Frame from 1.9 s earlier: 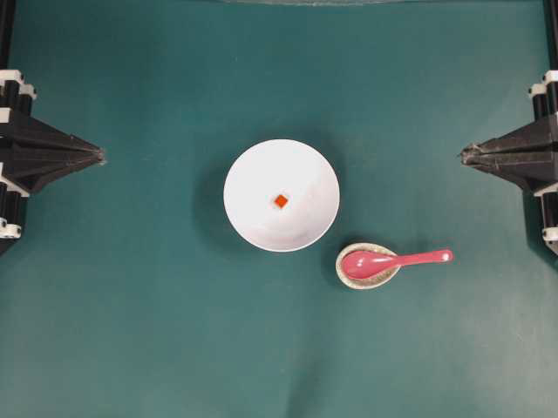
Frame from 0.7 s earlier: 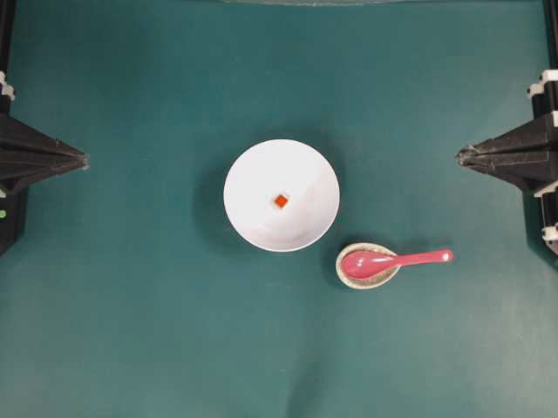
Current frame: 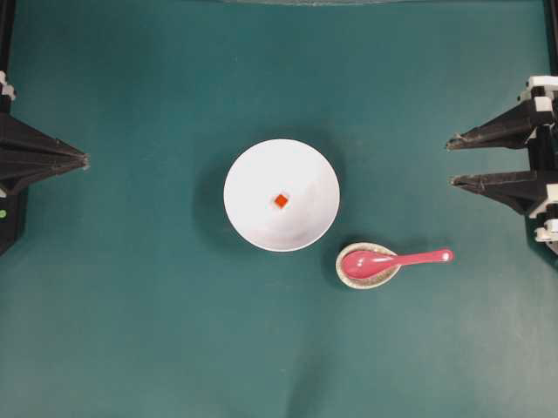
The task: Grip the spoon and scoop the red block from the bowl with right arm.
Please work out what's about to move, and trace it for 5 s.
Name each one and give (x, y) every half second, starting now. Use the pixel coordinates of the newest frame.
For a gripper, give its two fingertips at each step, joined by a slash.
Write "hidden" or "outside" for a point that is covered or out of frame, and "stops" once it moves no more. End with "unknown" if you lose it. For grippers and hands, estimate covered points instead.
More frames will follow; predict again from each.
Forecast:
pink-red spoon: (391, 262) (391, 262) (391, 262) (391, 262) (391, 262) (391, 262) (391, 262) (389, 263) (387, 264) (392, 242) (394, 216)
robot's right gripper: (460, 194)/(455, 130) (444, 224)/(436, 166) (437, 267)/(424, 215) (425, 272)/(417, 224) (419, 280)/(411, 233) (411, 281)/(404, 236) (412, 277)/(406, 239) (412, 274)/(407, 242) (409, 273)/(404, 243) (412, 269)/(407, 238) (421, 224)/(419, 190)

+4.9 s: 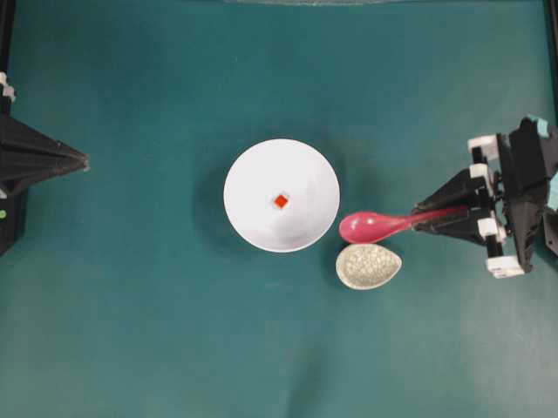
pink-red spoon: (396, 224) (386, 186) (359, 179) (336, 181) (328, 187) (322, 195) (312, 195) (298, 188) (283, 181) (276, 178) (273, 177)
small red block: (281, 201) (281, 201) (281, 201) (281, 201) (279, 201) (277, 200) (269, 196) (258, 190) (246, 185) (241, 181) (240, 181)
robot's right gripper: (420, 236)/(417, 202) (412, 194)/(412, 159) (379, 190)/(381, 154) (357, 189)/(361, 157) (332, 196)/(340, 166) (332, 204)/(340, 175) (325, 205)/(334, 177) (301, 201)/(309, 174) (287, 186)/(296, 158) (281, 183)/(291, 155) (278, 181)/(288, 153)

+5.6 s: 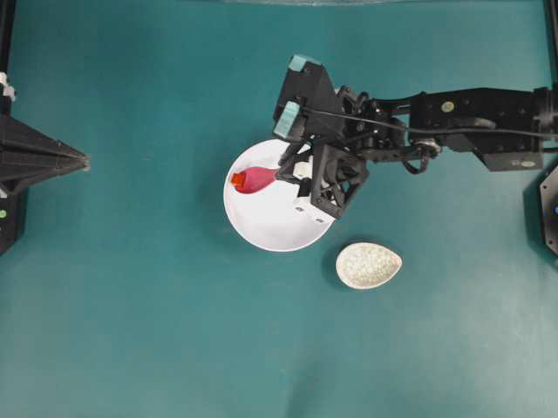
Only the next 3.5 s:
pink-red spoon: (270, 176) (273, 175) (283, 172) (307, 166) (319, 158) (323, 154) (326, 153) (327, 152)
small red block: (238, 179) (236, 178) (242, 175) (262, 169) (272, 162) (276, 157) (278, 155) (279, 154)
robot's right gripper: (276, 182)/(286, 153) (284, 184)/(293, 154) (296, 183)/(302, 151) (330, 176)/(334, 143) (343, 166)/(347, 134) (344, 164)/(348, 132) (351, 163)/(354, 131) (351, 162)/(354, 130)

